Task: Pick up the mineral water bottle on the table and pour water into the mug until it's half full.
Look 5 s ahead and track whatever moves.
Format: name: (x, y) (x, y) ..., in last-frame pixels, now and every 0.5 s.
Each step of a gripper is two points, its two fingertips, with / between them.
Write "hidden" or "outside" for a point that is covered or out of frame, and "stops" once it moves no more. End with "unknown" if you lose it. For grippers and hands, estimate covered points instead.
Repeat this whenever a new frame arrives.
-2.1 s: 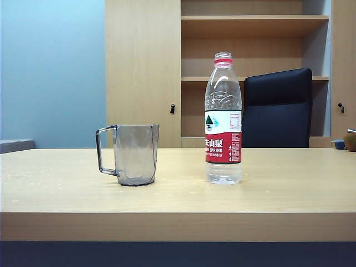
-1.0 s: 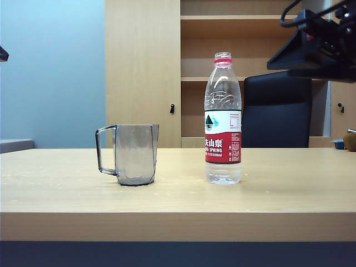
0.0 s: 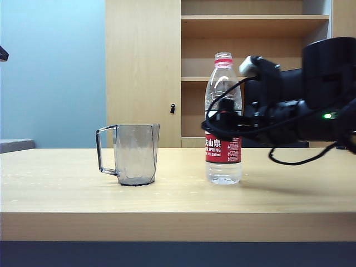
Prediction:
clear water bottle with red label: (223, 120) (215, 120) (213, 120) (214, 116) (212, 102) (209, 95) (210, 93) (210, 92) (206, 95) (208, 100) (215, 108)
robot's right gripper: (206, 126)/(238, 132) (202, 131)/(221, 133) (209, 139)/(225, 129) (212, 128)/(219, 109) (219, 117)/(218, 95) (221, 109)/(216, 87) (221, 106)/(216, 84) (221, 105)/(216, 84) (214, 106)/(215, 83) (195, 126)/(215, 115) (202, 123)/(226, 124)

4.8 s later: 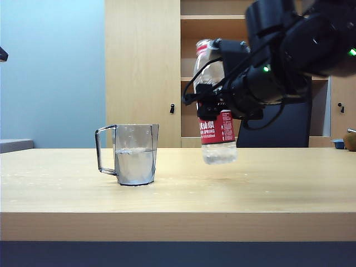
clear water bottle with red label: (214, 103) (216, 116) (217, 120) stops
robot's left gripper: (6, 56)/(6, 56) outside outside outside outside outside outside stops
robot's right gripper: (201, 115)/(224, 115) (192, 129)/(231, 131) (212, 122)/(253, 124) (242, 90)/(269, 95) (275, 35)/(276, 35) outside outside outside outside outside outside

